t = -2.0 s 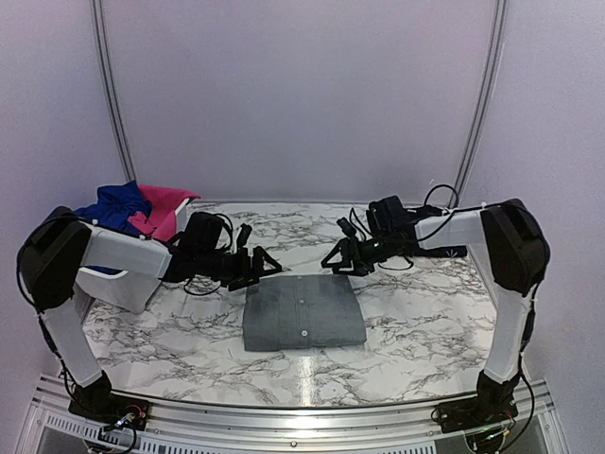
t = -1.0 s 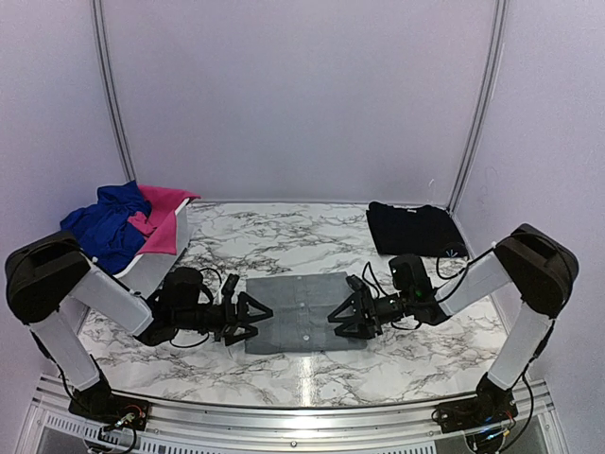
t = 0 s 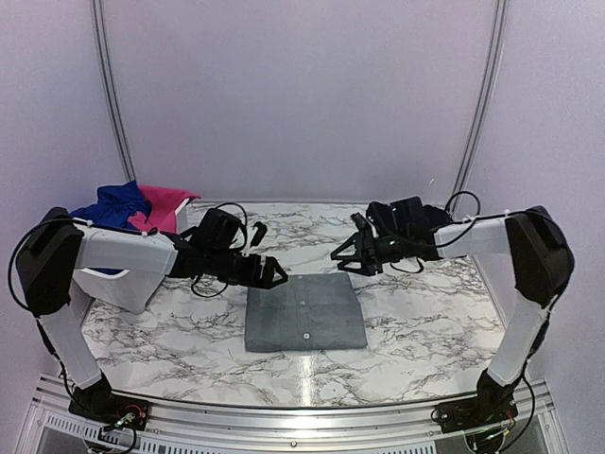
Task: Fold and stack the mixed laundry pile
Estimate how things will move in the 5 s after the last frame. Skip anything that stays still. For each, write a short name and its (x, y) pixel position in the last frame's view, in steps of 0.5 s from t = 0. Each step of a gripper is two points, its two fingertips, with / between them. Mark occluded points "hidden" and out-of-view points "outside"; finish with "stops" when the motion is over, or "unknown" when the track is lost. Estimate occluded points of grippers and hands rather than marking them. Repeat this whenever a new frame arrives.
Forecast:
gray button-up shirt: (304, 314) (304, 314) (304, 314) (303, 313) (302, 312) (304, 311) (306, 311) (340, 299) (404, 266) (360, 287) (318, 316)
robot's left gripper: (260, 277)/(287, 279) (330, 306)/(346, 337) (336, 322)/(344, 349) (356, 335)/(361, 356) (357, 338)/(357, 338) (363, 322)/(363, 322) (359, 326)/(359, 327) (320, 277)/(345, 309) (266, 271)/(297, 292) (210, 269)/(244, 282) (185, 288)/(218, 288)
robot's right gripper: (333, 256)/(340, 266) (370, 291)/(378, 302) (373, 297)/(381, 309) (378, 300)/(387, 314) (372, 309)/(385, 331) (353, 304)/(362, 328) (339, 304)/(340, 308) (369, 291)/(369, 291) (435, 239)/(435, 239) (339, 264)/(339, 264) (256, 311)/(277, 305)

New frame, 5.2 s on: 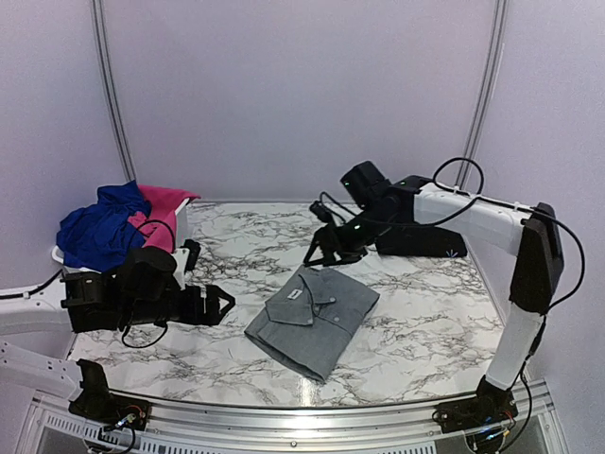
gray button-up shirt: (313, 322) (310, 324) (296, 333) (294, 333) (290, 334) (290, 334) (290, 334) (291, 333) (289, 331) (287, 329) (285, 327)
robot's left gripper: (201, 300)/(234, 302) (276, 329)/(313, 335) (242, 312)/(278, 313) (258, 320)/(295, 323) (230, 320)/(261, 318) (230, 313)/(246, 309) (235, 318)/(247, 315) (237, 314)/(244, 312) (240, 305)/(240, 305) (226, 314)/(226, 314) (221, 292)/(242, 289)
robot's right gripper: (304, 266)/(321, 266) (343, 304)/(356, 304) (336, 339)/(347, 339) (348, 305)/(358, 306) (350, 333)/(360, 335) (354, 313)/(364, 316) (345, 308)/(351, 311) (343, 299)/(343, 299) (340, 296)/(340, 296) (334, 291)/(334, 291) (330, 274)/(341, 275)

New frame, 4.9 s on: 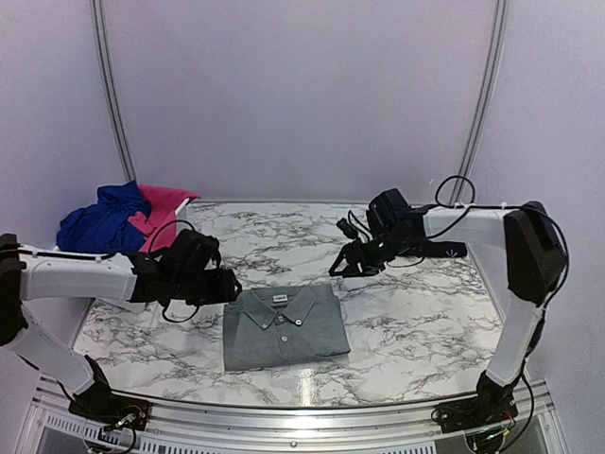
gray button-up shirt: (285, 327) (285, 328) (286, 327) (286, 327) (287, 328) (287, 328) (291, 329) (298, 313) (324, 277) (350, 239) (371, 209)
robot's left gripper: (221, 292)/(242, 289) (255, 322)/(275, 322) (280, 282)/(307, 294) (330, 334)/(344, 358) (330, 347)/(330, 347) (335, 332)/(335, 333) (332, 327)/(340, 337) (294, 294)/(330, 319) (265, 304)/(302, 324) (258, 310)/(295, 330) (255, 313)/(291, 333)
robot's right gripper: (330, 274)/(341, 275) (316, 336)/(324, 340) (342, 282)/(350, 287) (368, 307)/(379, 318) (362, 316)/(377, 336) (336, 313)/(348, 334) (328, 321)/(328, 321) (330, 296)/(330, 296) (354, 242)/(354, 242) (368, 199)/(368, 199) (386, 185)/(386, 185)

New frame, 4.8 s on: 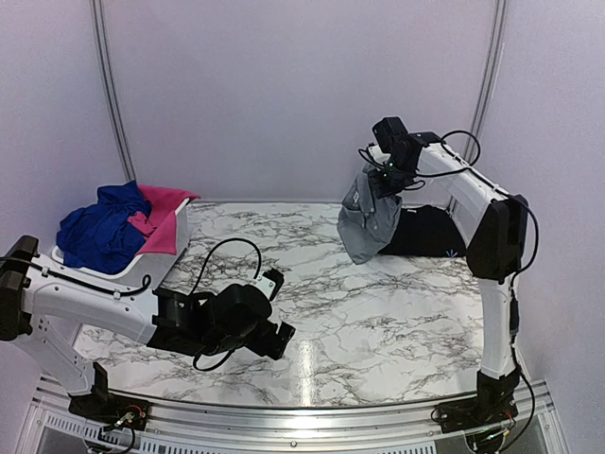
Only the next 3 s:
gray button-up shirt: (369, 214) (377, 205) (394, 206) (412, 214) (416, 222) stops
robot's left gripper: (256, 312)/(293, 331) (252, 314)/(288, 334) (251, 312)/(287, 332) (250, 311)/(286, 330) (249, 308)/(287, 324) (232, 286)/(272, 293) (201, 280)/(239, 275)
robot's right gripper: (383, 192)/(383, 192) (389, 179)/(389, 179) (415, 186)/(415, 186) (440, 207)/(440, 207) (441, 220)/(460, 224) (454, 197)/(471, 204) (443, 227)/(458, 235)

